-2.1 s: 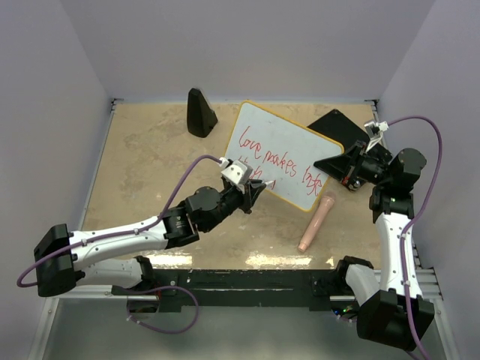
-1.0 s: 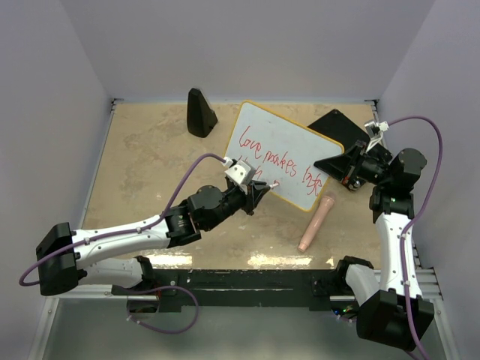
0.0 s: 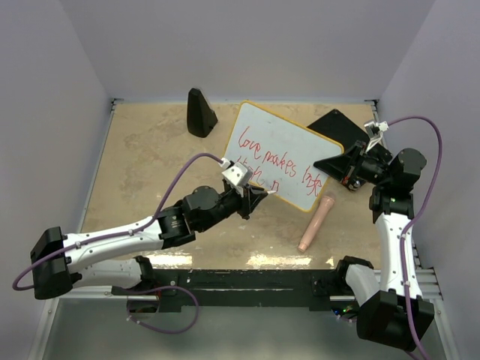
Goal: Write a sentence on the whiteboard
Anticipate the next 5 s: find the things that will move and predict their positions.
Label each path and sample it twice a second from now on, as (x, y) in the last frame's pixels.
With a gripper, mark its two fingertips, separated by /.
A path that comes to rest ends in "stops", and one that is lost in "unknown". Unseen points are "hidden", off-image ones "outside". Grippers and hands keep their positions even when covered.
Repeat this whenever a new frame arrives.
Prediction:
white marker pen: (263, 193) (266, 192) (268, 192) (268, 193) (268, 193) (268, 189) (269, 184) (263, 182) (256, 171) (273, 196) (272, 201)
robot's left gripper: (265, 190)/(267, 192) (269, 190)/(271, 192) (272, 185)/(274, 187) (275, 186)/(276, 188) (269, 190)/(272, 191) (271, 186)/(272, 188) (271, 181)/(273, 183) (265, 179)/(266, 181) (257, 165)/(258, 168) (276, 193)/(278, 195) (276, 196)/(277, 198)

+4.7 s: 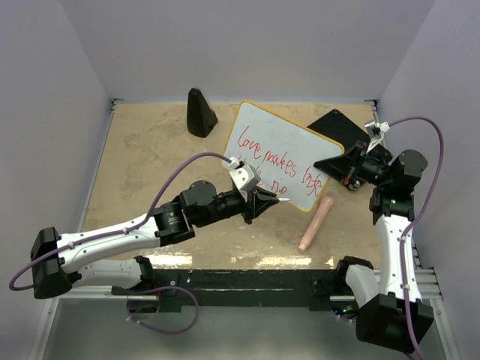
white marker pen: (274, 200) (270, 202) (268, 201) (270, 199) (274, 194) (276, 194) (275, 197) (279, 196) (283, 196) (283, 200) (284, 194)
robot's left gripper: (277, 196)/(278, 199) (273, 199)/(275, 201) (269, 197)/(271, 200) (271, 195)/(273, 198) (276, 190)/(278, 192) (278, 189)/(280, 191) (277, 193)/(279, 195) (283, 191)/(285, 193) (285, 190)/(287, 192) (284, 198)/(286, 200) (293, 190)/(295, 192)

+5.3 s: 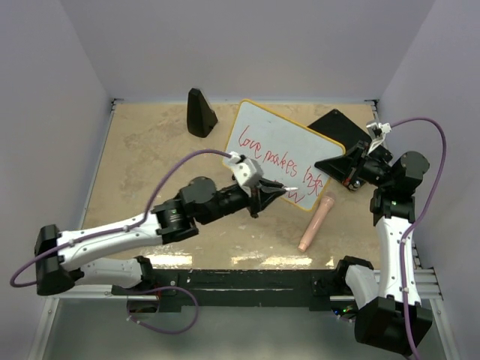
yellow-framed whiteboard: (281, 155) (283, 146) (273, 139) (268, 139) (266, 142) (264, 148) (263, 152) stops
white marker pen: (282, 190) (238, 157) (220, 172) (212, 179) (214, 179) (215, 180) (214, 182) (213, 183) (216, 185) (219, 191) (218, 193)
robot's left gripper: (283, 185)/(285, 188) (238, 152)/(240, 154) (218, 168)/(220, 170) (212, 176)/(214, 177) (214, 177)/(216, 178) (215, 178)/(217, 179) (214, 178)/(216, 180) (212, 180)/(214, 181) (215, 181)/(217, 183) (219, 189)/(220, 190) (217, 192)/(219, 193)
robot's right gripper: (317, 161)/(317, 161) (319, 149)/(319, 149) (302, 133)/(302, 133) (296, 137)/(296, 137) (294, 139)/(294, 139) (291, 147)/(291, 147) (294, 156)/(296, 153) (299, 157)/(308, 150) (309, 153)/(322, 138) (306, 187)/(311, 164) (295, 197)/(298, 183)

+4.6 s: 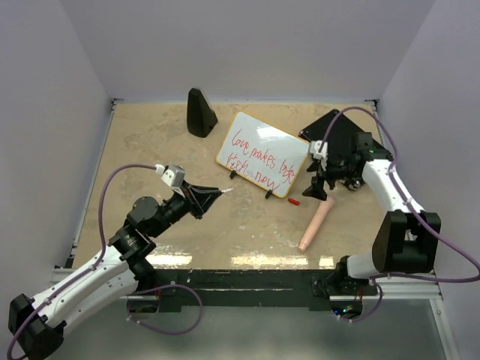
white marker pen: (219, 192) (218, 194) (218, 195) (221, 201) (227, 209) (233, 212) (236, 215) (237, 219) (239, 217) stops
red marker cap: (293, 201) (293, 201) (293, 201) (293, 202) (290, 206) (279, 211) (268, 210) (264, 214) stops
robot's left gripper: (218, 189)/(220, 190) (217, 192)/(219, 193) (217, 192)/(219, 193) (218, 194)/(220, 195) (228, 205)/(229, 205) (234, 209)/(236, 209) (237, 211)/(238, 212) (238, 218)/(239, 218) (241, 211)/(242, 212) stops
robot's right gripper: (303, 194)/(307, 171) (294, 197)/(298, 184) (294, 203)/(297, 193) (295, 203)/(295, 200) (294, 210)/(294, 208) (282, 216)/(281, 213) (271, 212)/(270, 209) (267, 216)/(266, 213) stops

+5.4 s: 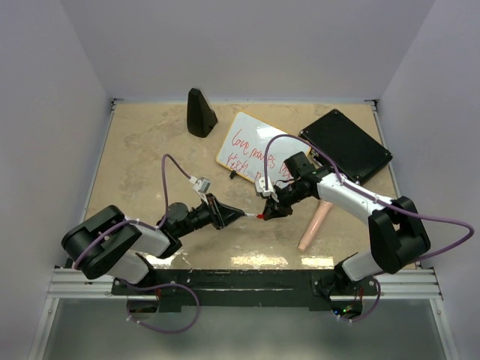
white marker pen: (242, 214) (244, 211) (245, 207) (244, 201) (245, 199) (245, 201) (245, 202) (245, 202) (246, 203) (247, 205) (248, 209)
robot's left gripper: (243, 212)/(244, 212) (248, 209)/(249, 210) (247, 204)/(248, 205) (245, 200)/(246, 202) (246, 196)/(247, 198) (248, 199)/(249, 200) (248, 200)/(249, 202) (248, 201)/(249, 203) (250, 201)/(251, 203) (253, 203)/(255, 204) (253, 207)/(254, 208)

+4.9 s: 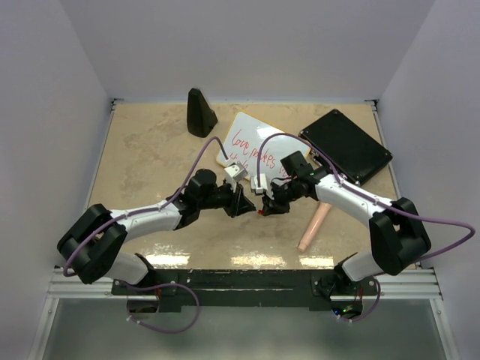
white marker pen: (249, 208) (244, 214) (243, 217) (244, 219) (244, 218) (245, 218) (245, 218) (247, 217) (255, 214) (261, 210) (256, 205)
red marker cap: (262, 211) (259, 216) (258, 219) (258, 220) (259, 219) (259, 218) (259, 218) (262, 218) (269, 217) (274, 214) (271, 210)
robot's left gripper: (253, 206)/(254, 207) (246, 214)/(248, 215) (246, 214)/(247, 215) (244, 216)/(245, 217) (244, 214)/(245, 215) (244, 214)/(245, 215) (244, 214)/(245, 215) (250, 214)/(251, 215) (264, 216)/(265, 217) (269, 209)/(270, 210) (236, 192)/(250, 204)
robot's right gripper: (263, 214)/(262, 211) (261, 217)/(260, 215) (261, 217)/(260, 215) (260, 218)/(259, 213) (266, 217)/(262, 200) (262, 224)/(258, 208) (258, 220)/(258, 217) (260, 222)/(260, 219) (271, 225)/(271, 222) (273, 220)/(273, 217) (264, 211)/(264, 208)

